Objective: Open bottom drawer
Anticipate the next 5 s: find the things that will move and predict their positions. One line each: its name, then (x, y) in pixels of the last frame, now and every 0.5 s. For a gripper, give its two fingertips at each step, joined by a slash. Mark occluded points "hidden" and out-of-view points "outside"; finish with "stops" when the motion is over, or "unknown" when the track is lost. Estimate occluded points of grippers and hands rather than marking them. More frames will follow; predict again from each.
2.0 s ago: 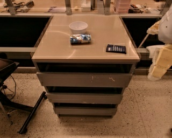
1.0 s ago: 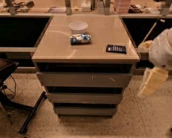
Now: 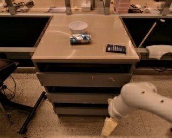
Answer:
robot gripper: (103, 136)/(108, 100) (101, 137)/(107, 106) (99, 137)/(105, 113) (95, 134)/(101, 109) (90, 127)/(97, 102) (88, 123)/(95, 100) (88, 123)/(95, 103) (89, 122)/(95, 104) (88, 123)/(95, 105) (87, 124)/(96, 105) (87, 124)/(96, 106)

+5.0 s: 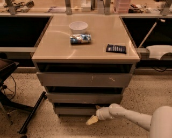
robot gripper: (87, 124)/(96, 106) (86, 127)/(97, 108) (87, 126)/(98, 108) (89, 125)/(101, 107) (88, 125)/(101, 107) (86, 124)/(100, 107) (87, 124)/(99, 107) (85, 120)/(99, 104) (84, 120)/(98, 104) (83, 117)/(97, 103) (83, 116)/(97, 103)

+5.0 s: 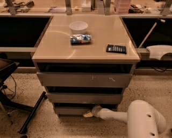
robot gripper: (83, 116)/(97, 103) (84, 113)/(95, 104) (85, 112)/(94, 104) (85, 113)/(91, 106) (85, 114)/(90, 108) (85, 115)/(89, 109) (84, 116)/(89, 110) (83, 117)/(88, 111) stops

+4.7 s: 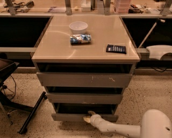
robot gripper: (83, 118)/(88, 112) (83, 118)/(88, 112) (83, 120)/(88, 114) (85, 121)/(88, 117) (87, 120)/(89, 118) (87, 120)/(89, 118) (87, 120)/(89, 118) (86, 122)/(90, 117) (81, 127)/(95, 115) (81, 128)/(99, 114) (82, 123)/(99, 109)

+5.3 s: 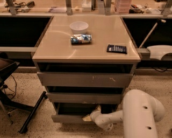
gray drawer: (85, 114) (85, 114) (85, 114) (85, 114) (85, 114) (85, 115) (85, 116) (85, 116) (85, 116) (85, 117) (85, 118)
robot gripper: (83, 119)/(99, 105) (81, 121)/(98, 106) (81, 124)/(97, 109) (83, 122)/(95, 109) (83, 123)/(94, 110) (83, 123)/(93, 111) (82, 125)/(92, 113) (82, 125)/(92, 113) (82, 126)/(92, 114) (82, 128)/(91, 117) (82, 130)/(90, 118)

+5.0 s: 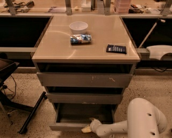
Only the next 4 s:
gray drawer: (85, 118) (85, 119) (85, 119) (85, 120) (85, 121) (85, 123) stops
robot gripper: (82, 130)/(90, 118) (82, 132)/(89, 121) (82, 133)/(88, 123) (82, 133)/(89, 124) (81, 136)/(88, 127) (83, 137)/(89, 130) (84, 137)/(90, 134) stops

